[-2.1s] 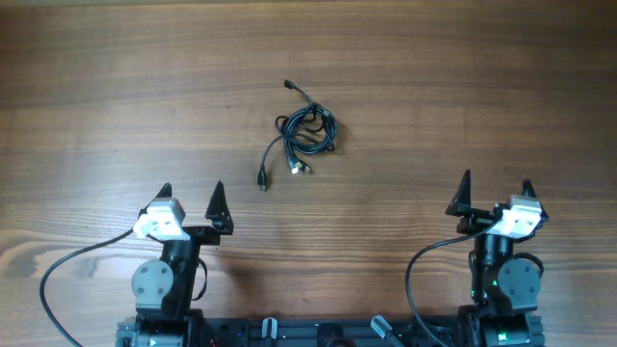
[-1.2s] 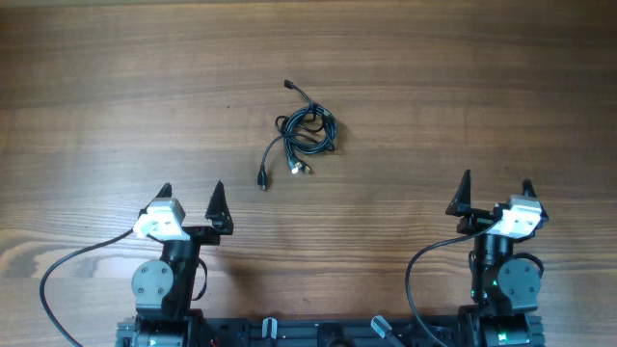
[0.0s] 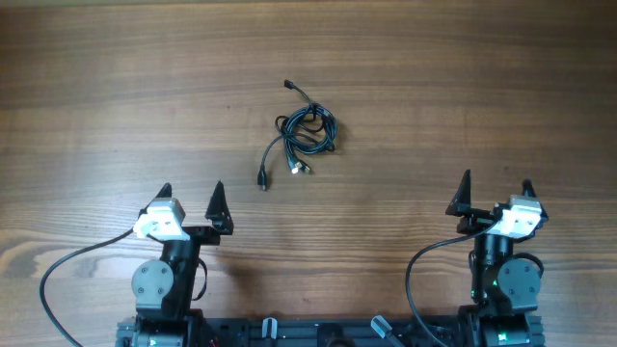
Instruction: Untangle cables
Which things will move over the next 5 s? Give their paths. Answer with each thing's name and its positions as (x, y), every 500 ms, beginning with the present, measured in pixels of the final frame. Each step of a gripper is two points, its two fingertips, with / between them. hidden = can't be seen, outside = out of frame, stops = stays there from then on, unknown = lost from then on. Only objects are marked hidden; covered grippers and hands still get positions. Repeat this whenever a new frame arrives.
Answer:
tangled black cables: (305, 133) (305, 133) (305, 133) (305, 133) (305, 133) (305, 133) (317, 128) (347, 115) (342, 124) (327, 139) (316, 150)
robot's left gripper: (170, 185)/(218, 183) (171, 185)/(218, 183) (176, 149)/(227, 153) (203, 115)/(252, 117) (204, 128)/(245, 116) (200, 134)/(231, 115) (201, 134)/(231, 115) (196, 114)/(224, 91) (175, 116)/(209, 90) (174, 121)/(207, 94) (236, 142)/(262, 127)
robot's right gripper: (468, 172)/(523, 181) (436, 179)/(486, 174) (420, 171)/(469, 154) (384, 128)/(418, 111) (363, 99)/(389, 93) (317, 134)/(341, 138) (320, 134)/(330, 136) (360, 113)/(365, 112) (401, 90)/(405, 88) (297, 156)/(324, 128) (318, 147)/(338, 147)

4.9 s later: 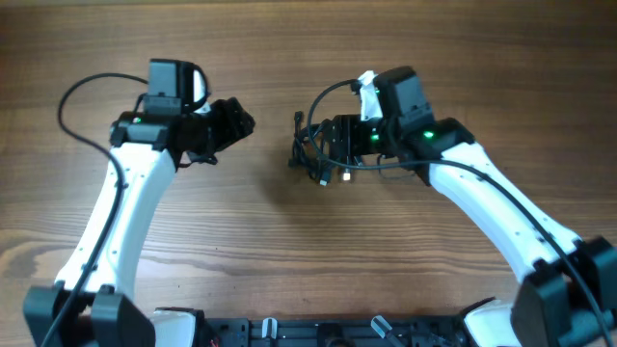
tangled black cables: (316, 150) (315, 150) (314, 150) (313, 139) (334, 147) (341, 157) (340, 158) (340, 159) (339, 144) (340, 144) (361, 115)
robot's left gripper: (222, 139)/(252, 121) (277, 136)/(290, 128) (294, 156)/(305, 150) (289, 160)/(300, 154) (302, 158)/(311, 153) (293, 110)/(310, 103) (268, 113)/(278, 101) (270, 122)/(281, 110) (310, 117)/(320, 110) (318, 129)/(335, 123) (316, 136)/(331, 132)
robot's right gripper: (324, 135)/(350, 132) (313, 156)/(322, 157) (318, 159)/(319, 159) (330, 132)/(331, 132) (405, 137)/(406, 137) (387, 127)/(415, 133) (325, 146)/(329, 145) (316, 155)/(325, 153) (338, 121)/(338, 121) (332, 122)/(332, 122) (374, 79)/(374, 80)

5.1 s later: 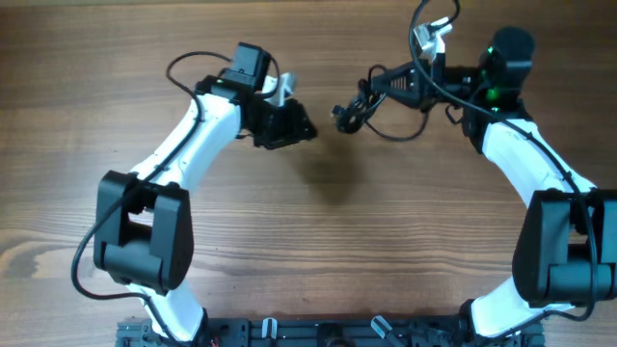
tangled black cables: (366, 108) (373, 131) (407, 137) (431, 138) (421, 141) (374, 154) (366, 158) (367, 158) (367, 156) (360, 140) (354, 123)
robot's left gripper: (302, 140)/(317, 135) (261, 138)/(276, 130) (261, 136)/(276, 128) (270, 134)/(286, 127) (271, 133)/(287, 126) (271, 130)/(289, 123) (349, 122)/(374, 126) (357, 138)/(374, 142) (362, 141)/(368, 143) (351, 100)/(352, 100) (343, 112)/(343, 112)
robot's right gripper: (373, 86)/(373, 86) (382, 170)/(382, 170) (472, 140)/(477, 143) (437, 104)/(460, 113) (414, 137)/(418, 139) (360, 136)/(376, 140) (409, 104)/(427, 112) (412, 108)/(430, 115) (412, 109)/(431, 115) (388, 118)/(403, 118) (370, 107)/(387, 109)

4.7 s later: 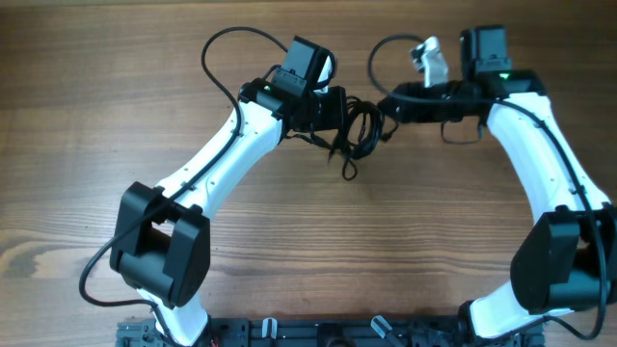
tangled black cables: (356, 131) (353, 117) (350, 103) (361, 88) (406, 107) (373, 147) (362, 156) (362, 156) (362, 156) (363, 134) (366, 115)
robot's left gripper: (346, 115)/(347, 115) (343, 111)/(343, 111) (320, 76)/(320, 76) (336, 64)/(336, 64) (270, 31)/(270, 31) (252, 60)/(253, 60) (333, 97)/(334, 97) (341, 130)/(348, 129) (339, 137)/(339, 137) (351, 106)/(351, 106) (358, 98)/(358, 98)
robot's right gripper: (380, 108)/(396, 107) (365, 119)/(372, 119) (365, 96)/(368, 96) (389, 74)/(391, 75) (447, 82)/(450, 84) (362, 123)/(380, 118) (387, 102)/(414, 112) (387, 101)/(414, 111) (370, 96)/(381, 103) (352, 101)/(359, 108) (356, 92)/(363, 99)

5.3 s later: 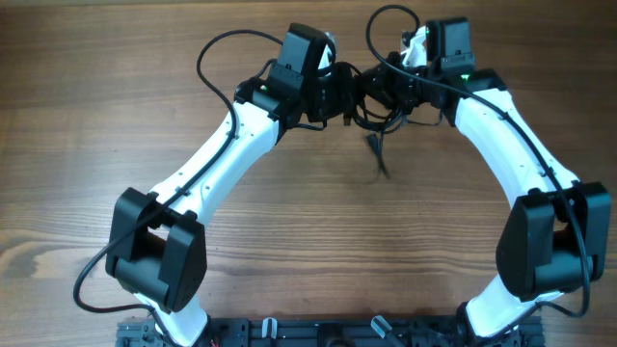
tangled black cables: (367, 106) (334, 130) (351, 111) (354, 109) (353, 106) (353, 102) (366, 113) (398, 147) (411, 148) (410, 151) (409, 154)
robot's left gripper: (365, 95)/(365, 95) (315, 113)/(315, 113) (344, 91)/(344, 91) (365, 89)/(365, 89) (371, 88)/(371, 88) (302, 121)/(303, 121) (324, 137)/(332, 139) (290, 113)/(308, 114) (380, 104)/(402, 107) (392, 125)/(411, 129) (396, 145)/(398, 145)
robot's right gripper: (358, 82)/(361, 85) (405, 53)/(405, 53) (344, 76)/(352, 86) (349, 79)/(356, 87) (353, 70)/(353, 70) (412, 36)/(412, 36) (401, 86)/(401, 86) (440, 118)/(461, 134) (447, 94)/(478, 115) (446, 97)/(477, 119) (444, 101)/(476, 122)

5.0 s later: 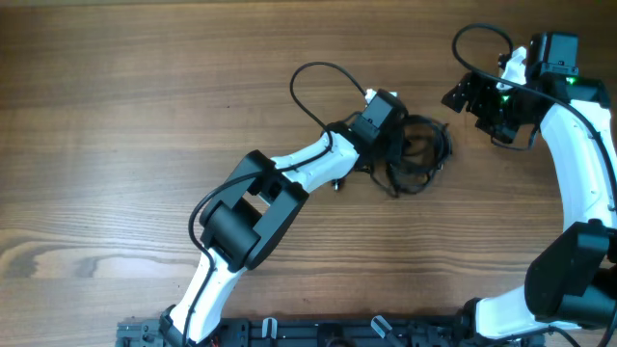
tangled black cables: (409, 154) (387, 112) (357, 111) (357, 109) (338, 75) (340, 67) (362, 91) (353, 96) (366, 111) (335, 89) (345, 100)
robot's left gripper: (396, 145)/(398, 145) (381, 93)/(382, 93) (336, 106)/(337, 106) (336, 101)/(336, 101) (307, 67)/(307, 66) (289, 38)/(289, 37) (337, 78)/(338, 78) (329, 83)/(330, 82) (349, 90)/(350, 90) (295, 95)/(295, 95) (251, 110)/(252, 109)
robot's right gripper: (444, 101)/(476, 122) (394, 98)/(415, 107) (369, 103)/(386, 106) (339, 125)/(348, 117) (352, 147)/(352, 146) (404, 106)/(425, 113) (405, 51)/(426, 55) (365, 66)/(380, 73) (347, 75)/(358, 80) (390, 47)/(390, 48) (542, 8)/(542, 9)

